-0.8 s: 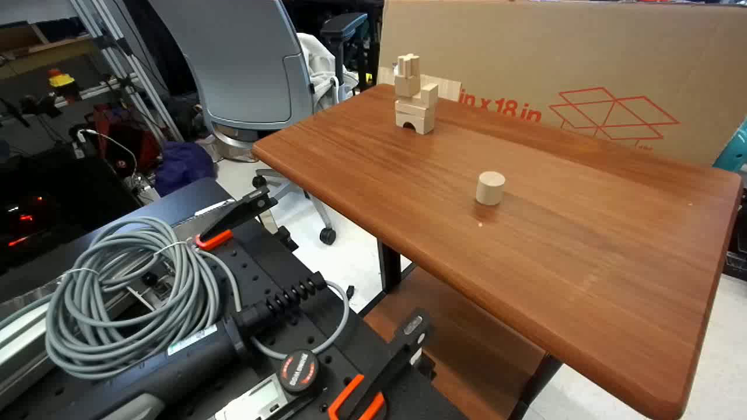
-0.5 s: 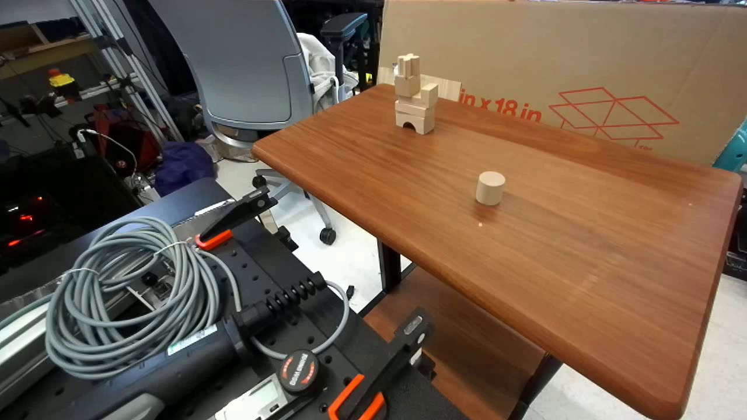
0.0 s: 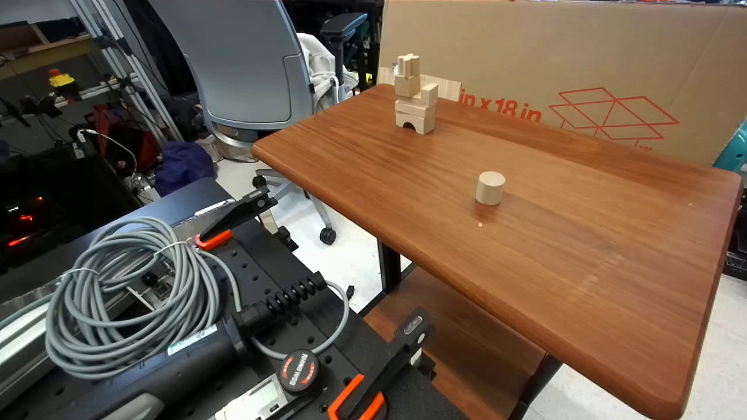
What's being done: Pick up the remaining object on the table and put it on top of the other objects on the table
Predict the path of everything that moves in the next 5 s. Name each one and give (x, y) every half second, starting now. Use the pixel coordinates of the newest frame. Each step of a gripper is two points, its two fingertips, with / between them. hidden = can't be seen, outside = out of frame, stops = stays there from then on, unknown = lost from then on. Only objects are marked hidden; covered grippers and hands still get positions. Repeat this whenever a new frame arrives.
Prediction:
wooden cylinder block: (490, 188) (490, 188) (490, 188) (490, 188) (490, 188) (490, 188) (497, 190) (507, 191) (511, 148) (482, 62) (435, 26)
gripper: outside outside outside outside (591, 101)/(470, 84) (559, 158)/(464, 137) (538, 198)/(460, 175) (521, 209)/(488, 200) (527, 172)/(500, 165) (493, 65)/(467, 60) (445, 39)/(422, 37)

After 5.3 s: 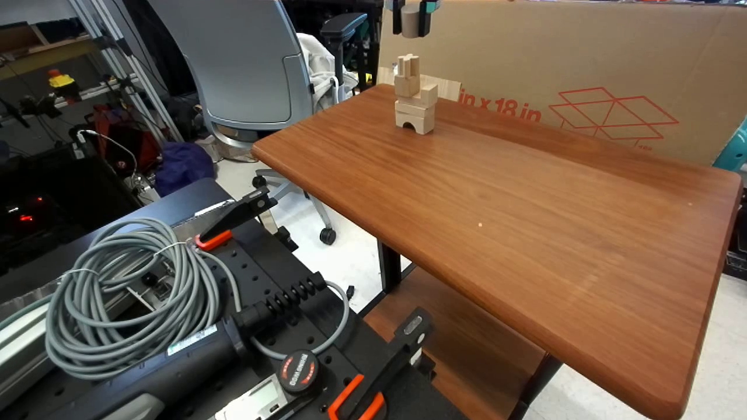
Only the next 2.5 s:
wooden cylinder block: (411, 22) (405, 22) (410, 33) (409, 43) stops
gripper: (423, 35)/(402, 33) (416, 35)/(397, 33) (418, 45)/(401, 42) (416, 57)/(399, 54) (423, 54)/(397, 50) (436, 22)/(385, 18)

